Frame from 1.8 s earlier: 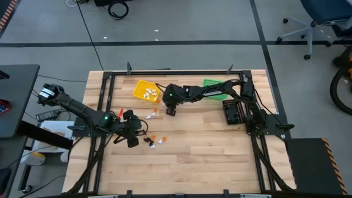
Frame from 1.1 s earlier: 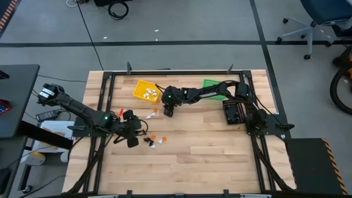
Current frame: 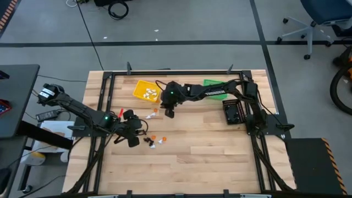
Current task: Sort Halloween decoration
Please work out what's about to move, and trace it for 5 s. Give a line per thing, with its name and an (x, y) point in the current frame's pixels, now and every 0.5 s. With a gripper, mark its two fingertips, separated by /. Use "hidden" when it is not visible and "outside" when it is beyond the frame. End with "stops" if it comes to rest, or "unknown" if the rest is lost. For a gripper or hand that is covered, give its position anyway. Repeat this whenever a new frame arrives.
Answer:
robot's right gripper: (161, 108)/(161, 106) (147, 88)/(147, 85) (146, 92)/(147, 90) (146, 95)/(148, 91) (149, 101)/(149, 96) (161, 122)/(162, 116) (164, 123)/(164, 117) (169, 121)/(170, 115) stops

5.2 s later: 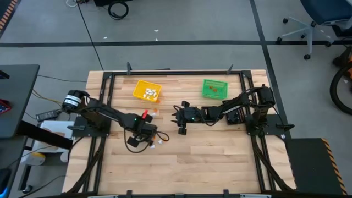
robot's left gripper: (145, 130)/(143, 133) (143, 131)/(143, 132) (151, 124)/(151, 124) (162, 119)/(162, 119) (167, 119)/(167, 119) (168, 120)/(168, 121) (167, 118)/(167, 123) (159, 118)/(160, 123) (160, 119)/(160, 123) (160, 119)/(160, 123) (160, 122)/(159, 126)
robot's right gripper: (171, 121)/(172, 115) (171, 121)/(172, 115) (170, 122)/(171, 116) (169, 124)/(169, 118) (169, 122)/(169, 117) (169, 121)/(169, 118) (170, 121)/(170, 119) (187, 116)/(187, 115) (228, 109)/(229, 108) (231, 114)/(233, 112) (229, 111)/(233, 106)

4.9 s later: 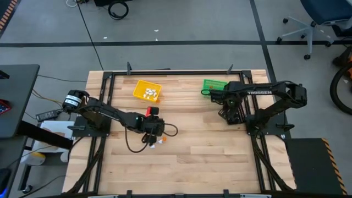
small orange pumpkin: (164, 139) (164, 139) (164, 139) (164, 139) (164, 139) (164, 139) (164, 139) (165, 136) (167, 131) hidden hidden
robot's left gripper: (160, 120)/(159, 125) (155, 123)/(155, 128) (151, 134)/(151, 139) (152, 140)/(150, 145) (152, 137)/(151, 142) (151, 136)/(150, 140) (151, 135)/(150, 140) (150, 135)/(149, 140) stops
robot's right gripper: (231, 112)/(235, 108) (226, 113)/(230, 108) (197, 118)/(199, 112) (175, 130)/(175, 124) (166, 138)/(165, 130) (162, 144)/(159, 135) (162, 142)/(160, 136) (163, 141)/(162, 137) (171, 128)/(170, 124) (197, 96)/(198, 92) (208, 91)/(211, 88)

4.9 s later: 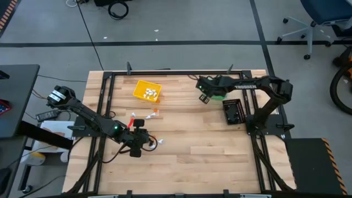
robot's left gripper: (148, 136)/(147, 141) (148, 136)/(147, 141) (147, 132)/(147, 137) stops
robot's right gripper: (208, 91)/(210, 87) (207, 92)/(210, 88) (177, 104)/(179, 98) (160, 109)/(163, 102) (157, 105)/(160, 99) (155, 103)/(159, 96) (155, 106)/(158, 100) (158, 108)/(159, 105) (172, 107)/(172, 105) (168, 108)/(169, 104) (169, 111)/(171, 105)

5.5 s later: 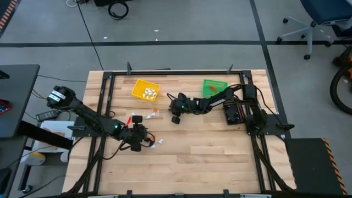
small orange pumpkin: hidden hidden (177, 109) (178, 109) (177, 110) (182, 109) hidden hidden hidden hidden (208, 88)
robot's right gripper: (170, 111)/(171, 108) (172, 109)/(173, 107) (174, 112)/(175, 108) (176, 112)/(177, 107) (176, 113)/(177, 110) (179, 110)/(180, 107) (193, 100)/(194, 97) (207, 89)/(209, 86) (207, 92)/(212, 88) (196, 96)/(199, 91) (172, 127)/(173, 121)

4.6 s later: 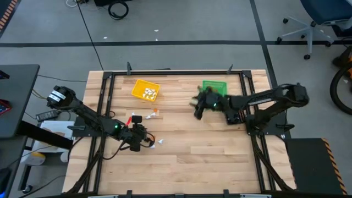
small white ghost: (161, 141) (161, 141) (161, 141) (161, 141) (161, 141) (160, 137) (158, 131) (157, 124) (151, 103) (150, 87) (147, 91)
robot's left gripper: (147, 130)/(146, 134) (147, 130)/(146, 134) (147, 130)/(147, 135) (147, 130)/(147, 135) (147, 130)/(147, 135) (146, 130)/(146, 135) (145, 130)/(145, 134) (140, 126)/(140, 130) (139, 122)/(140, 127) (140, 120)/(141, 125) (141, 118)/(142, 123)
robot's right gripper: (190, 103)/(193, 97) (169, 131)/(170, 124) (163, 140)/(163, 130) (162, 147)/(160, 135) (157, 147)/(156, 136) (158, 146)/(157, 138) (159, 143)/(159, 140) (157, 129)/(157, 126) (148, 104)/(149, 101) (150, 88)/(151, 86) (146, 91)/(148, 89)

